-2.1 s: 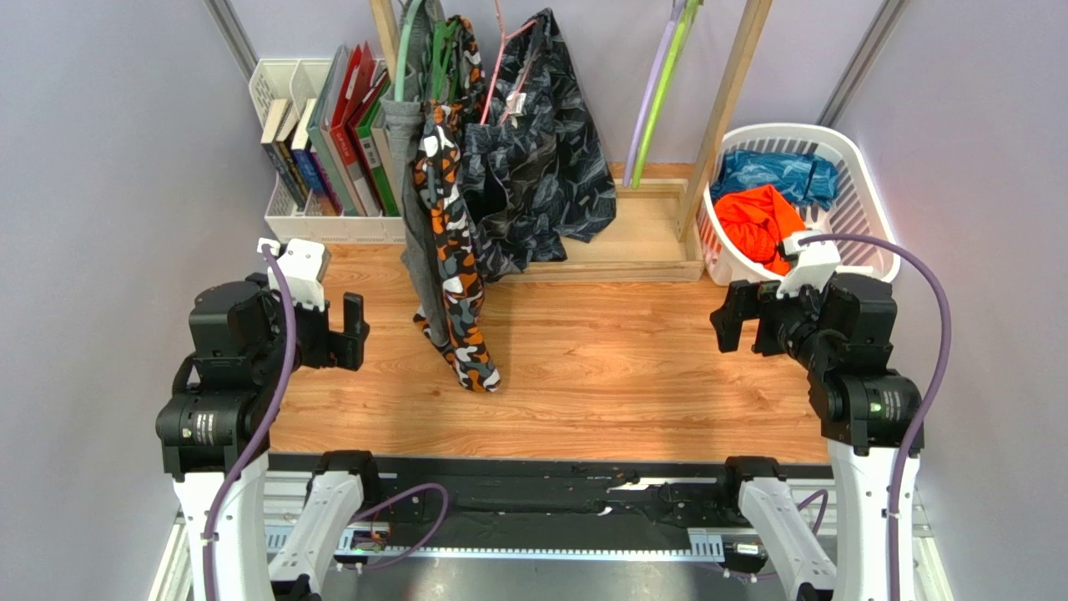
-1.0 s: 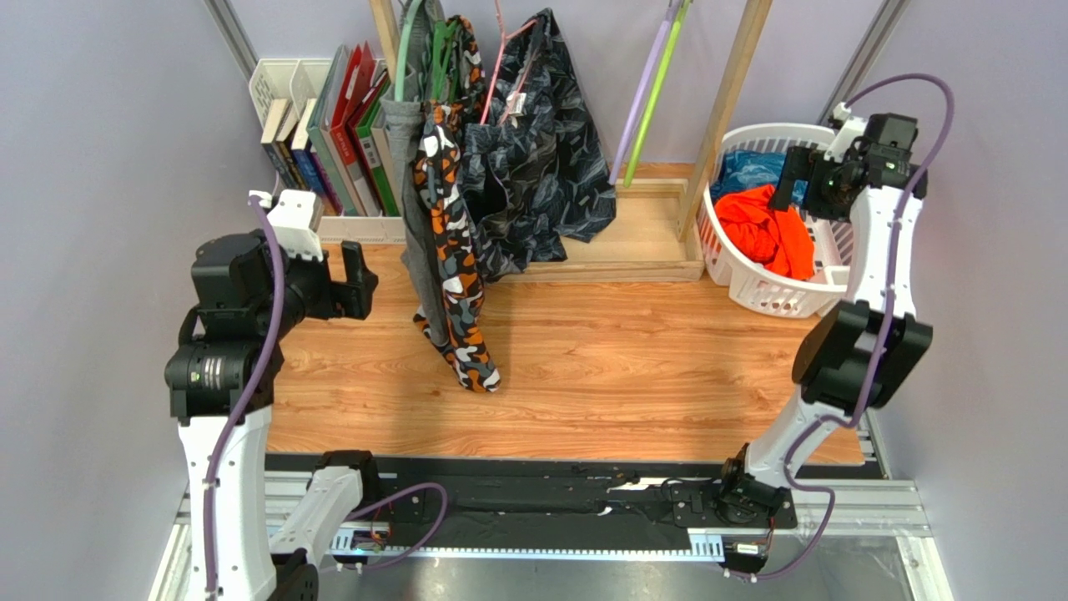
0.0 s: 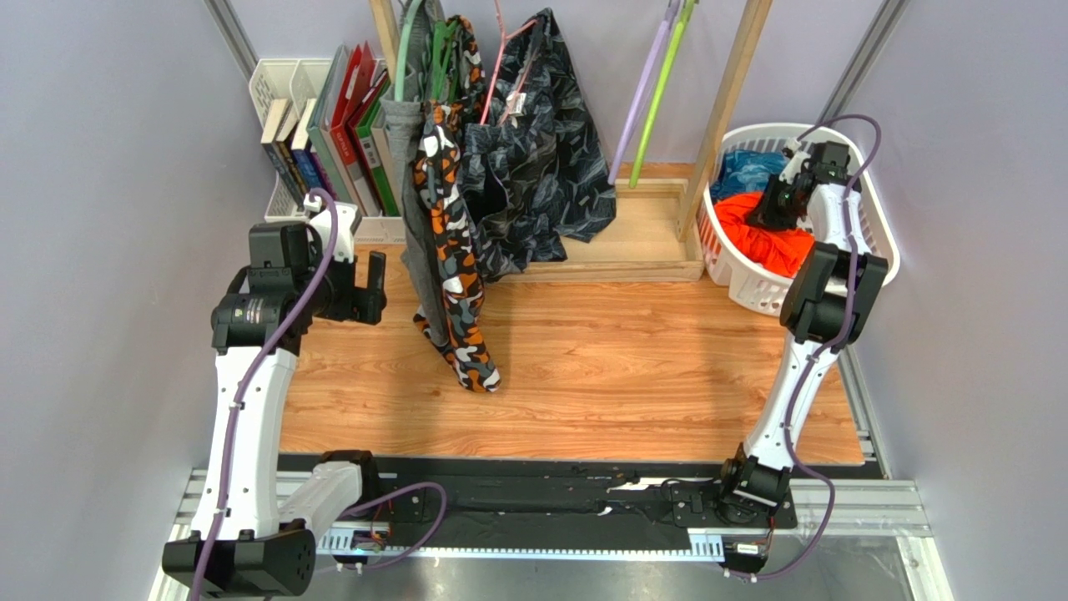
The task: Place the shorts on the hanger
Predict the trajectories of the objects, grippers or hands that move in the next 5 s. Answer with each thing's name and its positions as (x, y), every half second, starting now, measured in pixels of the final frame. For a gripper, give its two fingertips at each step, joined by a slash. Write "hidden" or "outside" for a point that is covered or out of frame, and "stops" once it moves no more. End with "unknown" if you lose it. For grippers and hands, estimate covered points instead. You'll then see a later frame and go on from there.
orange shorts: (766, 234) (794, 208) (691, 281) (636, 342) (631, 341) (624, 340) (598, 339) (590, 370) (589, 379) (591, 377) (595, 373)
robot's left gripper: (333, 291)/(384, 300) (359, 263)/(406, 285) (404, 269)/(434, 316) (458, 329)/(467, 384) (468, 322)/(481, 373) (445, 325)/(465, 377) (444, 344)/(456, 401) (488, 354)/(490, 408) (539, 361)/(545, 404) (566, 375)/(568, 383) (561, 357)/(561, 357)
robot's right gripper: (749, 225)/(749, 225) (806, 171)/(807, 171) (740, 206)/(740, 206) (692, 308)/(719, 316) (624, 370)/(644, 334) (558, 377)/(564, 341) (553, 296)/(554, 295) (598, 338)/(599, 338) (633, 328)/(659, 320) (650, 393)/(673, 367) (658, 367)/(659, 366)

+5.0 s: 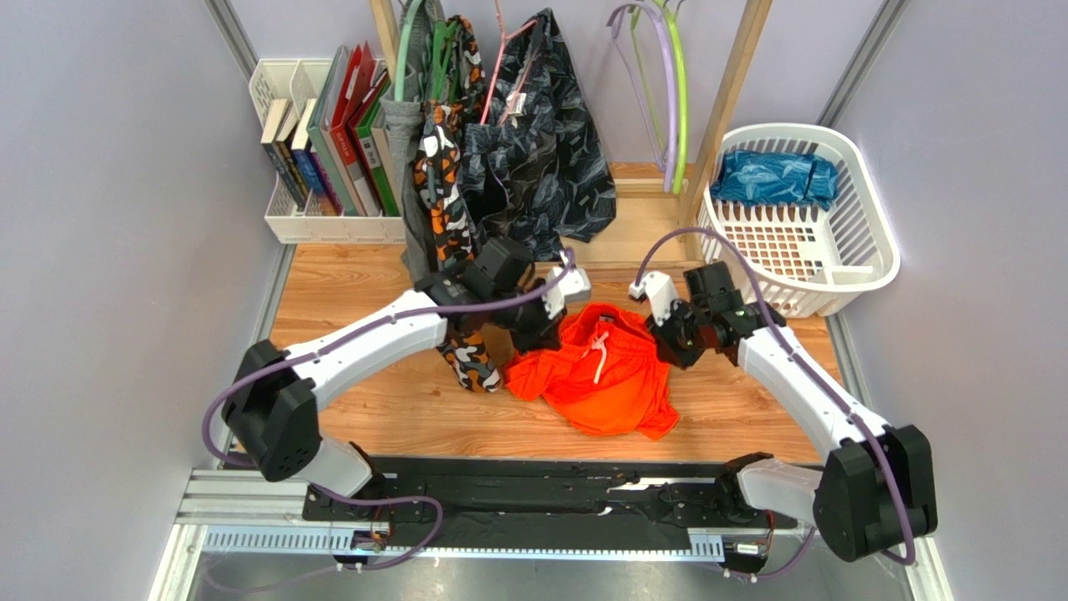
orange shorts: (596, 372) (620, 298) (613, 362) (592, 380) (598, 367) (601, 395) stops
green hanger: (667, 87) (696, 84) (691, 80) (683, 80) (696, 82) (683, 87) (677, 87) (664, 85) (659, 83) (647, 78) (645, 77)
purple hanger: (652, 87) (680, 84) (671, 80) (664, 80) (677, 82) (662, 87) (660, 87) (650, 85) (644, 83) (630, 79) (627, 78)
robot's left gripper: (559, 345)/(559, 345) (513, 257)/(513, 257) (494, 267)/(494, 267) (516, 263)/(516, 263) (510, 290)/(510, 290) (515, 364)/(515, 364) (515, 363)/(525, 395) (483, 278)/(504, 331) (452, 254)/(485, 300) (451, 244)/(486, 290) (450, 243)/(485, 288)
robot's right gripper: (661, 356)/(662, 356) (722, 259)/(723, 258) (765, 256)/(766, 255) (693, 274)/(694, 274) (696, 303)/(696, 302) (682, 396)/(682, 396) (681, 413)/(698, 379) (691, 318)/(738, 276) (658, 137)/(702, 129) (677, 63)/(699, 74) (653, 53)/(666, 64)

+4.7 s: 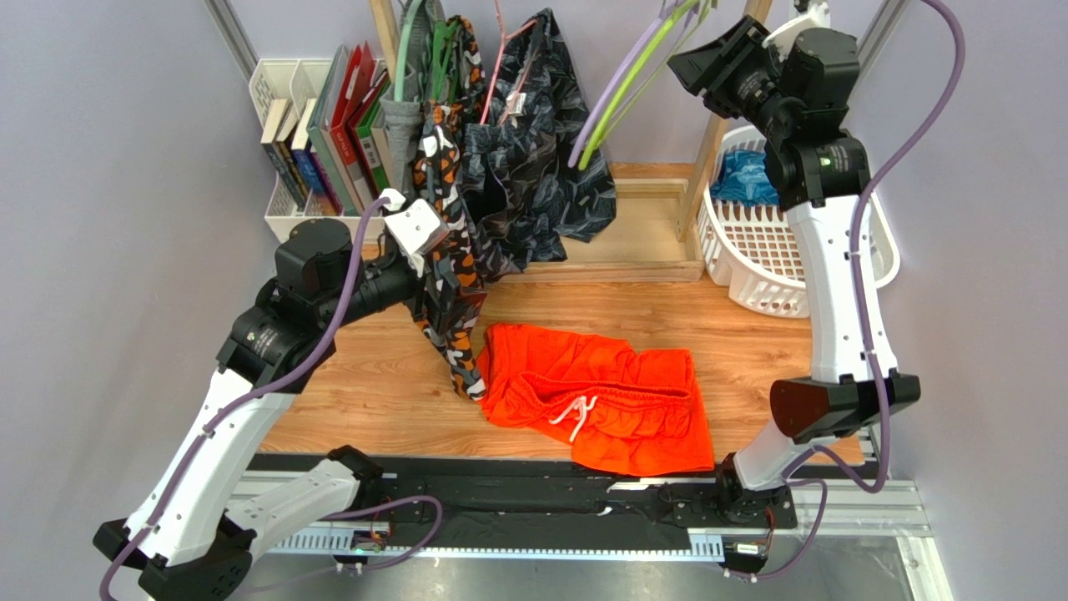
green hanger: (643, 75) (646, 79) (663, 80) (677, 84) (679, 125) (676, 241) (659, 362) (624, 402) (597, 405) (583, 368) (586, 344)
purple hanger: (624, 77) (629, 79) (624, 82) (617, 82) (625, 84) (637, 87) (639, 87) (643, 85) (647, 84) stops
robot's left gripper: (451, 244)/(486, 289) (448, 242)/(484, 287) (451, 242)/(487, 286) (457, 244)/(491, 287) (461, 243)/(493, 289) (469, 253)/(494, 306) (462, 295)/(478, 356) (529, 294)/(523, 352) (533, 354)/(532, 357) (524, 325)/(524, 327) (538, 318)/(538, 321)
robot's right gripper: (673, 58)/(689, 70) (650, 54)/(657, 61) (654, 56)/(654, 56) (679, 56)/(679, 56) (662, 105)/(662, 105) (690, 279)/(690, 279) (646, 374)/(647, 374) (611, 415)/(611, 415) (596, 407)/(598, 399) (577, 323)/(598, 291) (569, 308)/(575, 297)

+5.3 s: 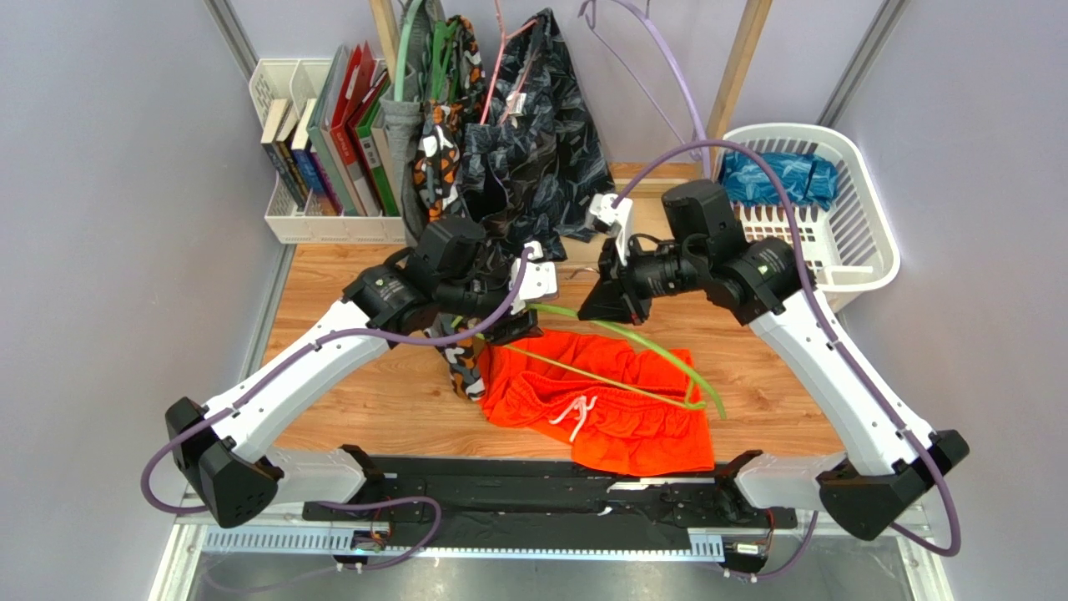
green hanger: (597, 352) (648, 370) (669, 377) (671, 373) (670, 375) (667, 378) (664, 381) (659, 379) (649, 369) (635, 363) (625, 367)
purple hanger: (661, 77) (652, 79) (659, 77) (654, 79) (644, 82) (643, 83) (651, 83) (644, 83) (644, 84) (634, 87) (635, 87)
robot's left gripper: (542, 305)/(544, 336) (518, 309)/(518, 345) (522, 366)/(510, 400) (528, 372)/(514, 399) (525, 386)/(516, 399) (527, 373)/(517, 392) (529, 377)/(524, 391) (518, 388)/(518, 388) (521, 384)/(521, 384) (524, 377)/(524, 377) (535, 368)/(535, 368)
robot's right gripper: (581, 312)/(581, 312) (644, 355)/(644, 355) (649, 365)/(649, 365) (645, 362)/(645, 361) (642, 364)/(642, 363) (641, 369)/(641, 368) (639, 372)/(639, 371) (636, 373)/(636, 373) (627, 360)/(627, 360) (614, 355)/(614, 355) (590, 358)/(590, 358)

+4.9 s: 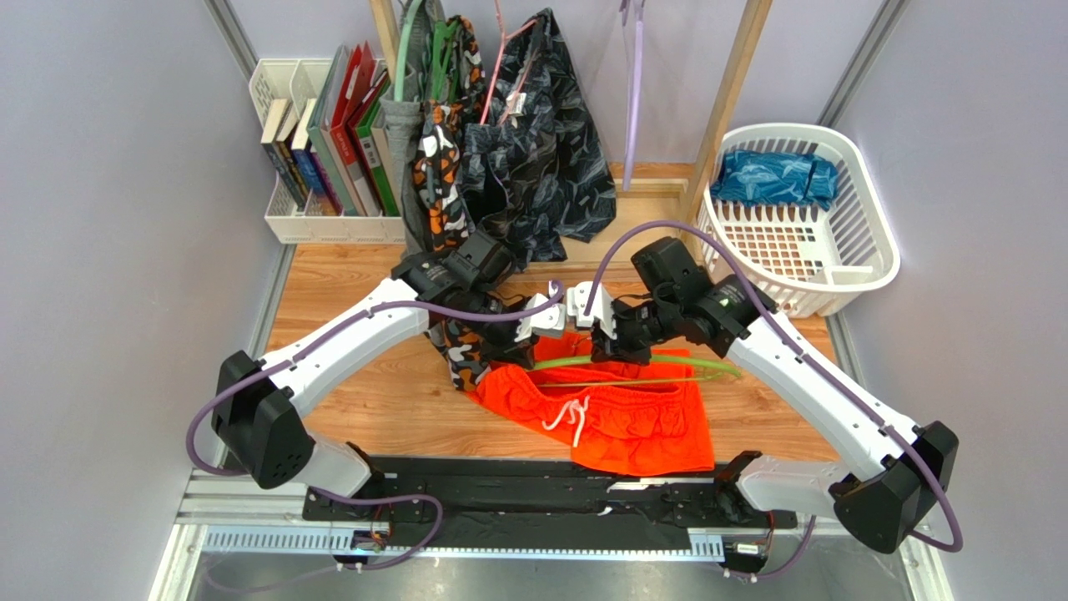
green hanger: (626, 367) (621, 367) (616, 365) (608, 387) (604, 401) (607, 399) (607, 388) (600, 361) (602, 353) stops
robot's left gripper: (534, 369)/(534, 369) (510, 334)/(506, 378) (534, 371)/(534, 371) (522, 386)/(522, 386) (523, 395)/(523, 395) (524, 393)/(524, 393) (524, 392)/(524, 392) (501, 371)/(501, 371) (503, 369)/(503, 369) (509, 362)/(509, 362) (518, 362)/(518, 362)
robot's right gripper: (592, 359)/(592, 359) (590, 360)/(590, 359) (592, 357)/(592, 357) (635, 313)/(665, 281) (648, 378)/(668, 360) (653, 387)/(665, 375) (649, 401)/(657, 391) (694, 368)/(695, 368) (726, 363)/(726, 363) (736, 347)/(736, 347) (722, 340)/(723, 339)

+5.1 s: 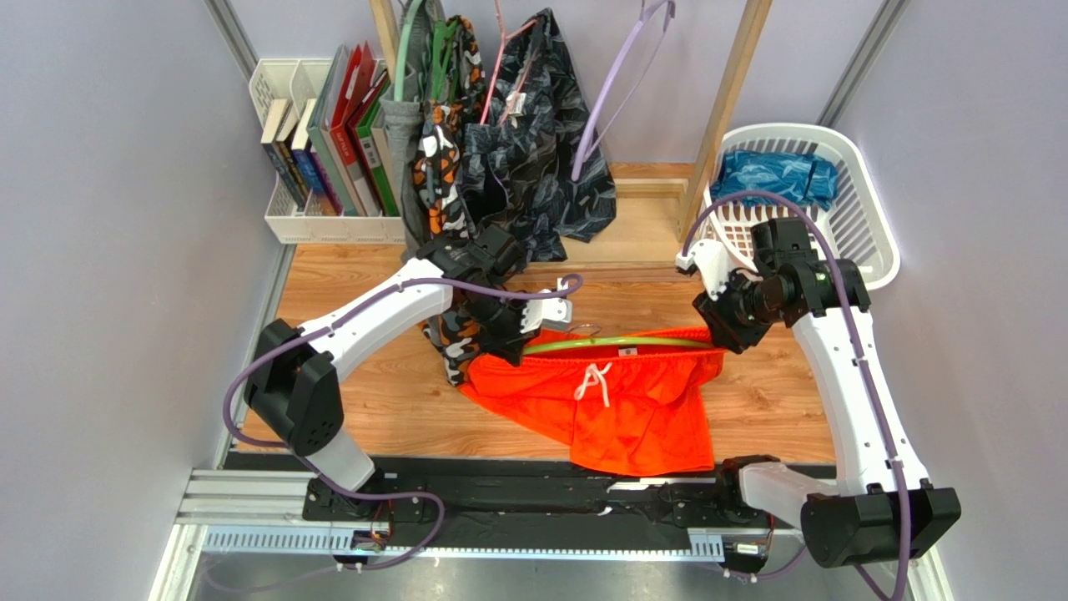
orange shorts: (604, 396) (599, 392) (593, 392) (601, 400) (597, 402) (594, 388) (592, 360) (585, 333) (577, 306) (587, 288) (566, 267)
green hanger: (601, 346) (593, 337) (597, 337) (609, 349) (609, 359) (614, 340) (613, 297) (599, 256) (581, 214) (582, 177) (577, 159)
robot's left gripper: (517, 362)/(517, 362) (510, 350)/(510, 350) (521, 341)/(521, 341) (536, 348)/(536, 348) (537, 348)/(536, 350) (520, 255)/(524, 299) (543, 271)/(548, 309) (539, 228)/(558, 248) (522, 221)/(543, 237) (536, 236)/(554, 253) (566, 224)/(580, 227)
robot's right gripper: (718, 343)/(726, 333) (689, 316)/(710, 275) (661, 367)/(668, 316) (618, 360)/(618, 338) (617, 355)/(617, 355) (623, 330)/(623, 330) (629, 262)/(629, 262) (605, 243)/(605, 243) (579, 194)/(579, 194) (583, 157)/(583, 157) (582, 149)/(582, 149)

